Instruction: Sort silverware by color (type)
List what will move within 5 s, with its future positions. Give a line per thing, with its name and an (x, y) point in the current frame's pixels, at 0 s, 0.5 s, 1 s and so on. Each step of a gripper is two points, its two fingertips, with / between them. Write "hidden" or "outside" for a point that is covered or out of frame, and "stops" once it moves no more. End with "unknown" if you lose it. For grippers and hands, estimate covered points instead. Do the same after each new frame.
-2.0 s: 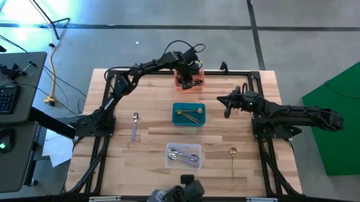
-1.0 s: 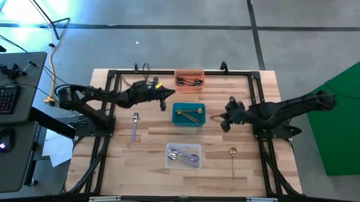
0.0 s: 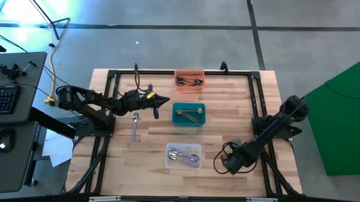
gold spoon: (233, 162) (223, 148) (214, 134) (205, 120) (193, 114) (189, 113) stops
robot's left gripper: (170, 99)/(170, 99) (168, 99)/(168, 99) (164, 97)/(164, 98) (164, 97)/(164, 98) (164, 98)/(164, 98) (164, 98)/(164, 98) (164, 98)/(164, 98) (167, 105)/(167, 105) (162, 107)/(162, 108) (142, 118)/(145, 122) (129, 123)/(136, 127)
robot's right gripper: (233, 160)/(238, 159) (232, 160)/(233, 160) (224, 149)/(224, 148) (205, 119)/(206, 119) (189, 111)/(189, 111) (186, 113)/(186, 111) (185, 111)/(185, 111) (189, 115)/(189, 115) (207, 119)/(207, 119) stops

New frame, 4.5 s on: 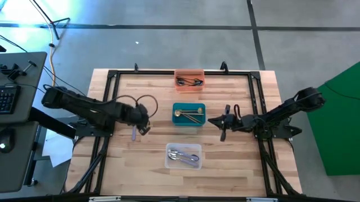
silver spoon with lavender handle: (134, 126) hidden hidden hidden hidden (142, 119) (141, 118) (145, 121) (159, 131) (180, 145) (183, 153)
robot's left gripper: (142, 118)/(145, 122) (129, 123)/(136, 127) (133, 122)/(136, 124) (148, 119)/(148, 119) (147, 117)/(148, 119) (144, 112)/(147, 117) (144, 114)/(145, 117) (147, 119)/(147, 119) (164, 126)/(164, 127) (185, 143)/(185, 143) (189, 151)/(189, 151)

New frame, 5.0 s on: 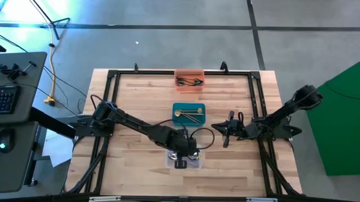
robot's left gripper: (189, 151)/(189, 151) (191, 152)/(191, 152) (189, 151)/(189, 152) (188, 150)/(188, 153) (190, 144)/(190, 145) (185, 138)/(185, 138) (171, 123)/(171, 123) (161, 114)/(161, 114) (155, 111)/(155, 111) (148, 109)/(148, 109) (140, 104)/(140, 104)
robot's right gripper: (211, 125)/(211, 125) (211, 125)/(211, 125) (211, 126)/(211, 126) (211, 126)/(211, 126) (211, 122)/(211, 122) (207, 116)/(207, 116) (207, 112)/(207, 112) (213, 110)/(213, 110) (214, 112)/(214, 112) (216, 109)/(216, 109) (220, 105)/(220, 105)

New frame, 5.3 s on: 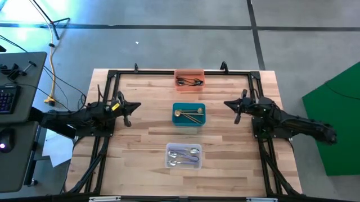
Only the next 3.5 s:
robot's right gripper: (224, 102)/(224, 102) (228, 98)/(228, 98) (231, 93)/(231, 93) stops

